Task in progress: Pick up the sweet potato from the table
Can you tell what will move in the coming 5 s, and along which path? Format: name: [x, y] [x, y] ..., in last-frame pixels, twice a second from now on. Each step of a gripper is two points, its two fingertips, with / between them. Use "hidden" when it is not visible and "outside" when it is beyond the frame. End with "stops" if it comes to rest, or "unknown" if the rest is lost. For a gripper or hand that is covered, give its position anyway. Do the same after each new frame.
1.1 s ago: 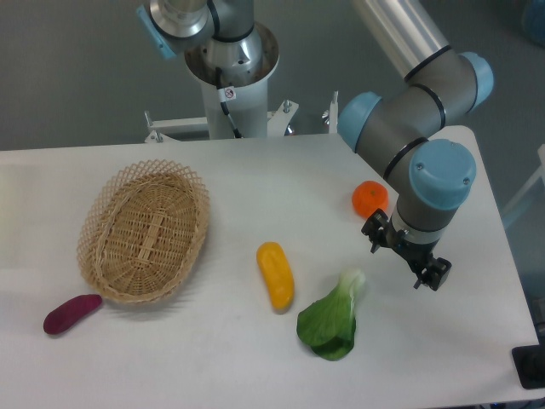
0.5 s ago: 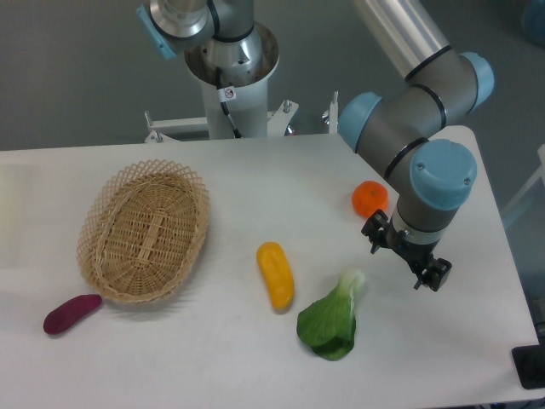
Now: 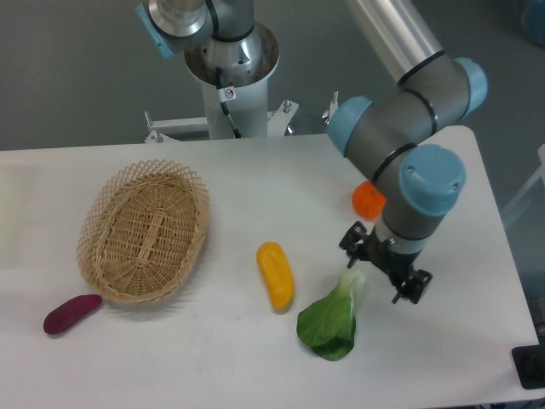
purple sweet potato: [72, 314] [72, 314] [72, 314] [72, 314] [72, 314] [72, 314] [72, 314] [72, 314] [71, 315] [121, 329] [200, 349]
gripper: [399, 295]/[357, 263] [334, 328]/[291, 299] [241, 347]/[200, 314] [137, 350]/[100, 316] [88, 336]/[56, 300] [89, 327]/[57, 296] [87, 330]/[54, 300] [78, 322]/[60, 307] [68, 319]/[58, 311] [112, 340]/[100, 332] [215, 348]/[202, 342]

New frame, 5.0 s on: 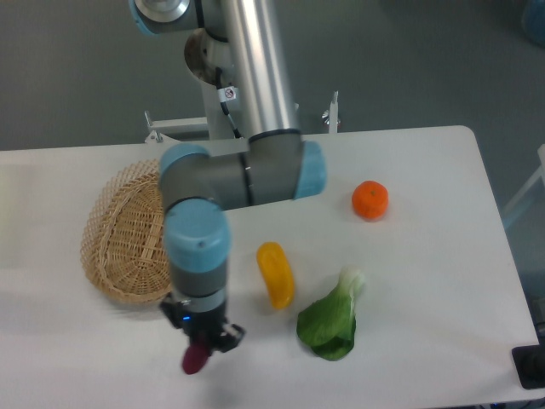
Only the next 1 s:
purple sweet potato: [200, 349] [268, 338] [326, 317]
gripper: [215, 348]/[202, 342] [285, 336]/[271, 329] [340, 314]/[327, 307]

